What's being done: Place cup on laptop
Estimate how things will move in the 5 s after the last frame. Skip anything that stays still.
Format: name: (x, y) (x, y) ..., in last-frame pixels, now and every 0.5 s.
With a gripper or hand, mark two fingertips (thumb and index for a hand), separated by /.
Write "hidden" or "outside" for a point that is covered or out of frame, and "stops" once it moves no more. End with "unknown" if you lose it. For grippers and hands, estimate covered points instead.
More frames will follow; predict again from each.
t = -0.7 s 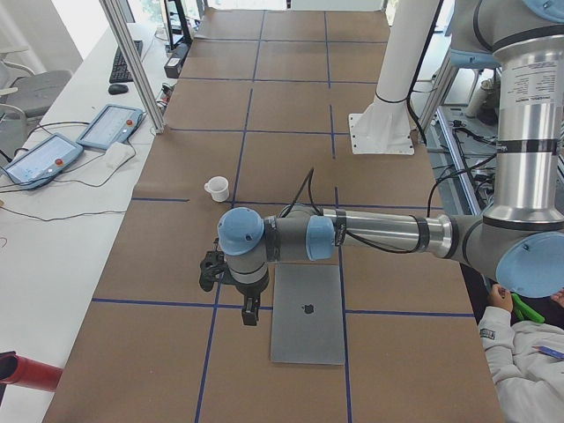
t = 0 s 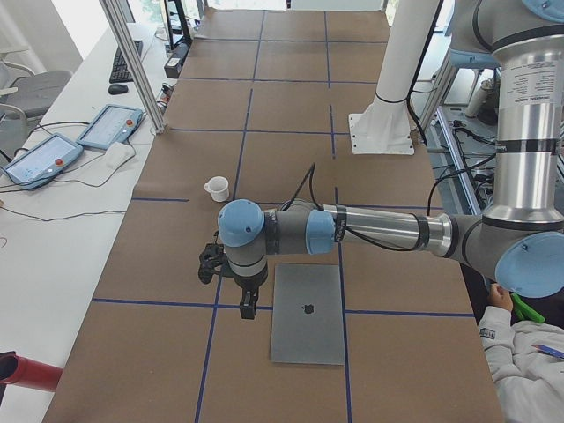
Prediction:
white cup: (218, 189) (218, 189) (218, 189) (218, 189) (218, 189) (220, 187) (222, 188) (224, 190) (251, 224) (282, 262) (305, 292)
black robot gripper: (248, 319)/(248, 313) (232, 276)/(233, 270) (217, 233)/(218, 227) (203, 196)/(205, 191) (194, 188)/(197, 184) (202, 190)/(204, 187) (206, 192)/(208, 189) (206, 193)/(208, 191) (231, 228)/(233, 226) (261, 269)/(263, 266) (286, 302)/(287, 299)
human hand on the right: outside outside outside (540, 289)/(544, 280) (530, 292)/(533, 286) (536, 289)/(540, 284) (538, 288)/(542, 283) (536, 292)/(539, 286) (530, 293)/(533, 288) (527, 292)/(530, 288) (526, 292)/(530, 287)

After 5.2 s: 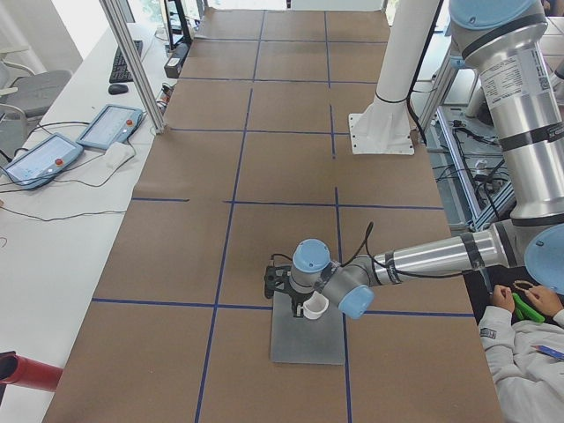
black robot gripper: (297, 316)/(298, 313) (293, 323)/(294, 319) (288, 330)/(290, 325) (283, 335)/(284, 329) (273, 332)/(274, 326) (262, 328)/(263, 322) (253, 325)/(254, 319) (256, 326)/(256, 320) stops
human hand on the left: (508, 291)/(501, 286) (508, 291)/(501, 286) (508, 291)/(501, 286) (508, 291)/(502, 286) (508, 289)/(502, 285) (507, 288)/(503, 284) (507, 287)/(503, 283) (508, 288)/(505, 284) (510, 289)/(507, 284) (514, 292)/(510, 286) (519, 294)/(513, 287)
human hand on the right: (525, 292)/(530, 287) (536, 295)/(540, 290) (547, 299)/(551, 292) (554, 302)/(557, 294) (541, 300)/(542, 293) (528, 298)/(528, 292) (516, 296)/(515, 291) (518, 295)/(517, 290) (521, 295)/(518, 290) (523, 296)/(520, 292) (524, 300)/(521, 294)

